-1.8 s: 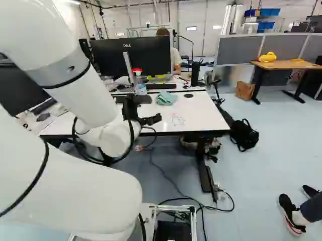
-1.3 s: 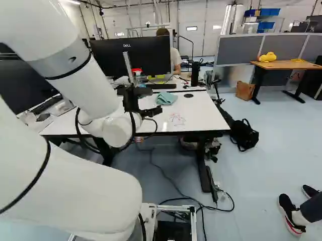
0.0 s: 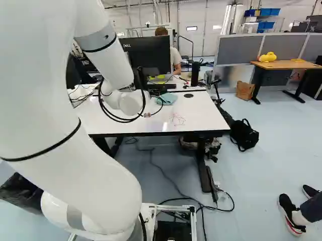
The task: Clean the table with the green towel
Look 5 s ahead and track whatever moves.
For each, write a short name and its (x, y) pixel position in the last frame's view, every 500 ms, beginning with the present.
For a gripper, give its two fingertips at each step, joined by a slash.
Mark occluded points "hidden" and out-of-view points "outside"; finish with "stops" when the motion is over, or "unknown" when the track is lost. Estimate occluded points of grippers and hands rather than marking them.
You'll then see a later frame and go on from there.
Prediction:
green towel: (167, 98) (167, 98) (167, 98) (167, 98) (166, 98) (166, 99) (165, 99) (165, 98) (165, 98) (165, 96) (164, 92)
robot's right gripper: (146, 90)/(166, 89) (151, 87)/(170, 87) (154, 85)/(173, 85) (157, 87)/(174, 87) (157, 90)/(174, 91) (158, 94)/(173, 95) (158, 97)/(173, 99) (162, 98)/(170, 99) (165, 97)/(167, 97) (165, 93)/(166, 93) (165, 89)/(166, 89)

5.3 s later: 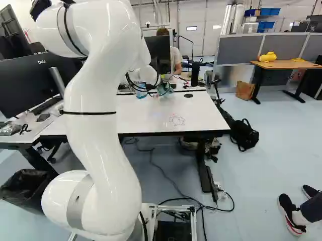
green towel: (164, 90) (164, 89) (164, 91) (167, 94) (169, 97) (173, 100) (178, 102) (181, 104) (181, 104) (181, 108) (180, 113)
robot's right gripper: (164, 86)/(166, 86) (164, 85)/(166, 85) (164, 87)/(166, 88) (166, 90)/(168, 90) (169, 93)/(171, 93) (173, 95)/(175, 96) (179, 98)/(181, 99) (181, 99)/(184, 100) (181, 99)/(184, 100) (181, 104)/(183, 105) (180, 108)/(182, 108)

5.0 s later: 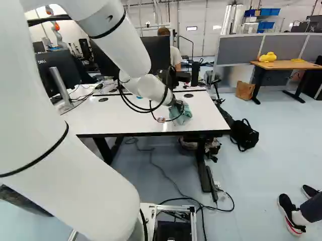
green towel: (180, 113) (179, 117) (178, 120) (177, 124) (178, 125) (183, 125) (185, 122) (185, 118) (184, 114) (177, 114) (173, 116)
robot's right gripper: (180, 108)/(182, 108) (179, 112)/(181, 113) (177, 117)/(179, 118) (175, 122)/(177, 123) (175, 124)/(177, 125) (183, 125)/(185, 126) (186, 120)/(188, 121) (186, 116)/(188, 116) (182, 112)/(184, 113) (175, 112)/(177, 112) (169, 114)/(171, 114)

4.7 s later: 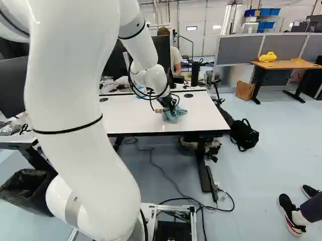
green towel: (174, 114) (172, 118) (173, 121) (178, 123) (182, 121) (183, 117) (180, 113) (175, 113) (170, 115) (169, 119) (169, 121)
robot's right gripper: (172, 112)/(174, 112) (169, 116)/(171, 116) (170, 120)/(172, 121) (178, 122)/(180, 123) (184, 119)/(186, 120) (182, 115)/(184, 115) (179, 111)/(181, 112) (172, 111)/(174, 111) (167, 113)/(169, 114) (167, 118)/(169, 118) (168, 120)/(170, 120)

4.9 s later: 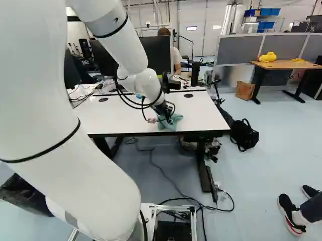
green towel: (170, 122) (164, 118) (159, 115) (154, 114) (149, 114) (147, 114) (149, 113) (151, 113) (157, 112) (164, 111) (170, 111)
robot's right gripper: (168, 120)/(170, 120) (167, 118)/(169, 118) (159, 111)/(161, 112) (151, 110)/(153, 110) (145, 110)/(148, 110) (145, 111)/(147, 111) (144, 111)/(147, 112) (150, 109)/(152, 110) (158, 108)/(160, 109) (166, 108)/(168, 108) (174, 107)/(176, 108)

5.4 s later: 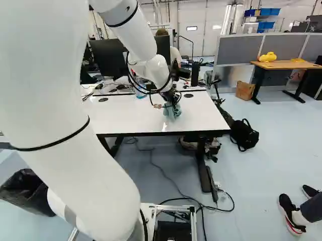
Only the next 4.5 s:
green towel: (172, 110) (174, 114) (174, 115) (174, 116) (174, 119) (178, 121) (184, 119) (183, 114) (178, 113) (173, 114)
robot's right gripper: (175, 107)/(177, 108) (176, 111)/(178, 112) (177, 114)/(179, 115) (176, 116)/(178, 117) (176, 120)/(178, 121) (182, 122)/(184, 123) (187, 119)/(189, 120) (186, 114)/(188, 115) (181, 112)/(183, 113) (174, 114)/(176, 115)

